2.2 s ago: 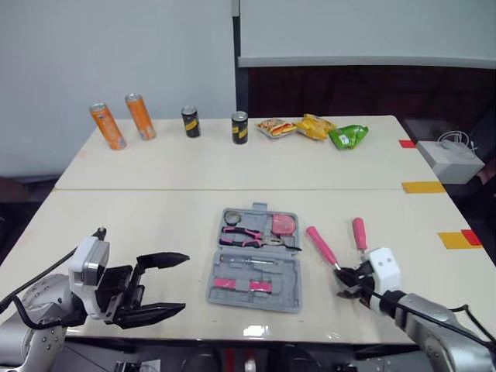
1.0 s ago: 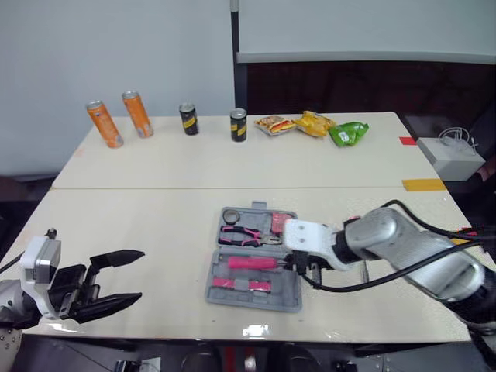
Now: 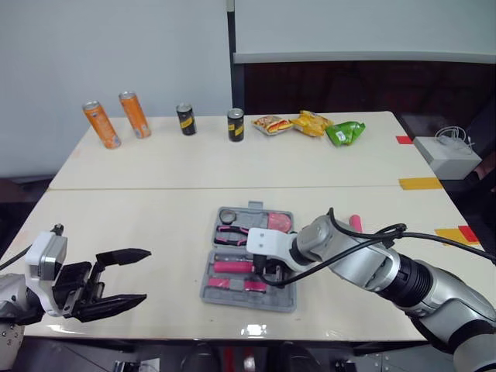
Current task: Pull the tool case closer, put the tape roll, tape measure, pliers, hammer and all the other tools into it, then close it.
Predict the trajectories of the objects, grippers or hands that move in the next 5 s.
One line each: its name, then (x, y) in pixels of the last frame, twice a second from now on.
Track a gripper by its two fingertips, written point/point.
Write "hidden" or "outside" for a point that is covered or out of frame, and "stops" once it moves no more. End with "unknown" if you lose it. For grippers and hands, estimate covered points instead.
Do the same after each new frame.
pink-handled hammer: (251, 269) (249, 273) (247, 274) (246, 274) (245, 274) (245, 275) (245, 277) stops
left gripper: (151, 253)/(146, 296) (151, 255)/(148, 296) (151, 255)/(148, 296) (151, 256)/(148, 297) (154, 253)/(152, 294) (155, 254)/(154, 293) (154, 253)/(157, 290) (151, 246)/(164, 270) (140, 265)/(156, 285) (137, 272)/(154, 290) (161, 239)/(178, 259)
right gripper: (260, 271)/(262, 264) (259, 275)/(260, 268) (255, 277)/(257, 269) (251, 278)/(253, 270) (241, 269)/(244, 257) (238, 273)/(239, 270) (241, 273)/(242, 270) (263, 258)/(265, 252) (312, 287)/(326, 271) (349, 300)/(372, 277) (335, 258)/(360, 239)

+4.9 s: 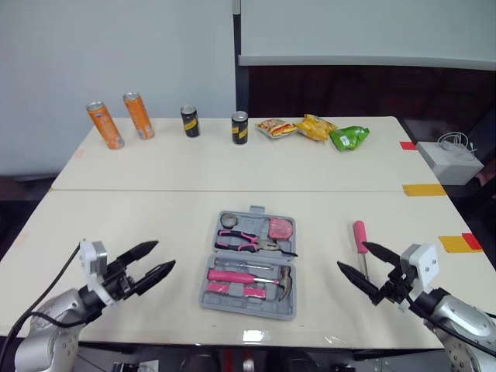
pink-handled screwdriver: (363, 251) (362, 250) (362, 249) (363, 249) (363, 248) (363, 248) (362, 247) (354, 252) (322, 277) (283, 289) (254, 294)
left gripper: (158, 241)/(175, 260) (174, 230)/(190, 251) (183, 233)/(194, 260) (193, 236)/(198, 270) (196, 242)/(198, 280) (198, 240)/(199, 280) (199, 238)/(200, 278) (200, 240)/(200, 281) (194, 249)/(193, 289) (172, 255)/(169, 295) (158, 259)/(153, 297)
right gripper: (337, 262)/(362, 243) (327, 243)/(351, 222) (332, 234)/(356, 215) (336, 226)/(360, 208) (340, 235)/(366, 227) (343, 236)/(366, 231) (345, 239)/(363, 234) (347, 250)/(356, 247) (314, 276)/(324, 272) (280, 290)/(285, 282) (252, 297)/(254, 287)

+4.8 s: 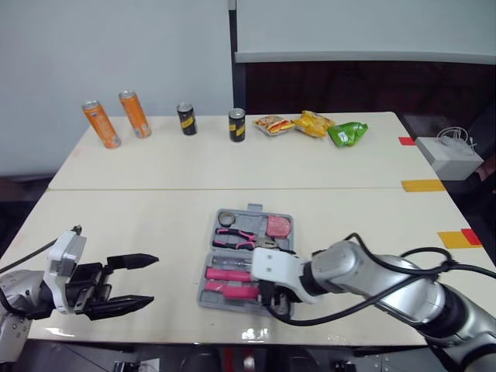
pink-handled screwdriver: (260, 295) (245, 291) (242, 296) (240, 299) stops
left gripper: (159, 260)/(154, 298) (156, 258)/(151, 295) (157, 263)/(152, 301) (157, 263)/(151, 301) (157, 265)/(153, 303) (160, 267)/(155, 305) (162, 268)/(157, 307) (169, 256)/(172, 288) (177, 241)/(188, 264) (142, 266)/(157, 284) (165, 257)/(172, 267)
right gripper: (259, 298)/(261, 288) (241, 295)/(243, 286) (234, 299)/(236, 290) (229, 304)/(233, 292) (226, 304)/(231, 290) (227, 299)/(230, 291) (229, 295)/(229, 291) (245, 274)/(246, 268) (270, 246)/(271, 239) (347, 305)/(363, 278) (327, 280)/(335, 267)

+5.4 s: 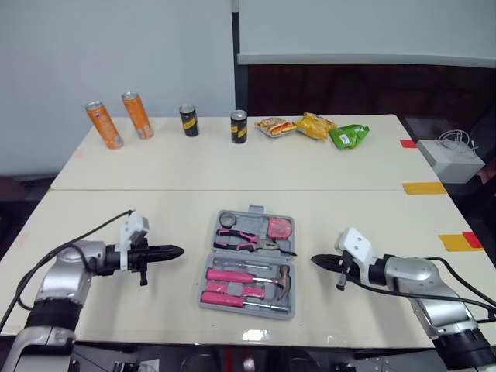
pink-handled hammer: (248, 278) (250, 277) (252, 278) (257, 280) (261, 288) (262, 298) (263, 301) stops
pink-handled screwdriver: (239, 302) (242, 301) (246, 302) (253, 306) (257, 314) (259, 326) (259, 329) stops
grey plastic tool case: (250, 265) (251, 263) (254, 264) (258, 266) (261, 273) (264, 282) (265, 285) (266, 286) stops
small tape roll: (228, 219) (229, 219) (228, 220) (226, 224) (228, 230) (230, 236) (232, 237) (234, 238) stops
pink tape measure: (280, 228) (281, 227) (280, 227) (279, 227) (282, 231) (285, 239) (288, 241) (289, 242) stops
pink and black pliers: (246, 241) (247, 239) (247, 241) (248, 244) (250, 250) (253, 258) (255, 260) (256, 261) stops
clear tester screwdriver: (242, 264) (243, 263) (246, 264) (249, 267) (251, 274) (253, 283) (255, 286) stops
pink utility knife: (236, 289) (237, 288) (240, 289) (246, 293) (250, 302) (251, 313) (251, 316) stops
left gripper: (184, 250)/(184, 253) (209, 251)/(209, 253) (218, 251)/(218, 254) (220, 257)/(219, 260) (223, 264)/(221, 266) (224, 272)/(223, 274) (215, 271)/(215, 275) (191, 265)/(195, 273) (167, 258)/(174, 271) (152, 260)/(162, 288) (219, 281)/(219, 290)
right gripper: (312, 260)/(312, 257) (303, 262)/(304, 260) (294, 257)/(295, 253) (294, 257)/(295, 254) (297, 263)/(298, 260) (300, 273)/(301, 270) (311, 277)/(313, 272) (333, 283)/(337, 273) (354, 289)/(361, 274) (384, 300)/(398, 270) (328, 267)/(334, 244)

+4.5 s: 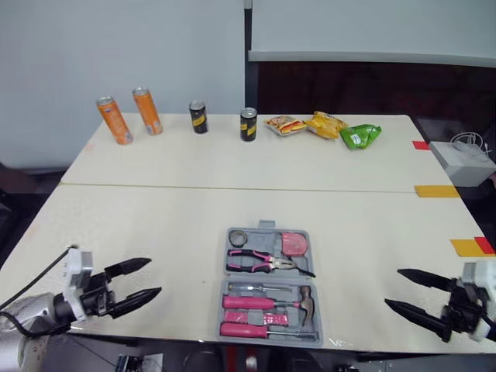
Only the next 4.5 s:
pink-handled hammer: (267, 303) (266, 303) (264, 301) (261, 299) (256, 298) (253, 298) (251, 299) (252, 299) (256, 299) hidden
pink-handled screwdriver: (263, 332) (262, 332) (260, 329) (257, 327) (253, 326) (249, 327) (248, 327) (249, 328) (252, 329) hidden
grey plastic tool case: (270, 288) (268, 288) (266, 286) (262, 283) (257, 282) (254, 281) (252, 280) (252, 287) (256, 301) (256, 307)
small tape roll: (238, 239) (236, 239) (233, 237) (229, 236) (224, 236) (220, 234) (216, 232) (212, 233) hidden hidden
pink tape measure: (294, 244) (292, 243) (289, 241) (285, 239) (279, 238) (277, 236) (277, 234) (277, 235) hidden hidden
pink and black pliers: (260, 262) (259, 262) (256, 260) (252, 259) (247, 258) (243, 258) (241, 257) (239, 257) hidden hidden
clear tester screwdriver: (260, 288) (258, 288) (256, 286) (252, 284) (248, 284) (244, 284) (243, 285) (243, 285) (247, 284) hidden
pink utility knife: (256, 318) (254, 318) (252, 316) (250, 314) (245, 313) (241, 314) (240, 315) (241, 315) (244, 315) hidden
left gripper: (152, 260)/(162, 288) (219, 281)/(219, 290) (229, 293)/(229, 298) (234, 301)/(233, 305) (230, 304)/(230, 308) (229, 306)/(229, 309) (229, 306)/(228, 309) (200, 270)/(199, 273) (160, 226)/(161, 235) (161, 257)/(171, 277)
right gripper: (384, 300)/(398, 270) (328, 267)/(334, 244) (308, 259)/(316, 244) (292, 253)/(302, 242) (282, 251)/(295, 241) (279, 249)/(292, 242) (281, 245)/(292, 238) (293, 251)/(297, 242) (315, 272)/(313, 254) (339, 289)/(342, 256)

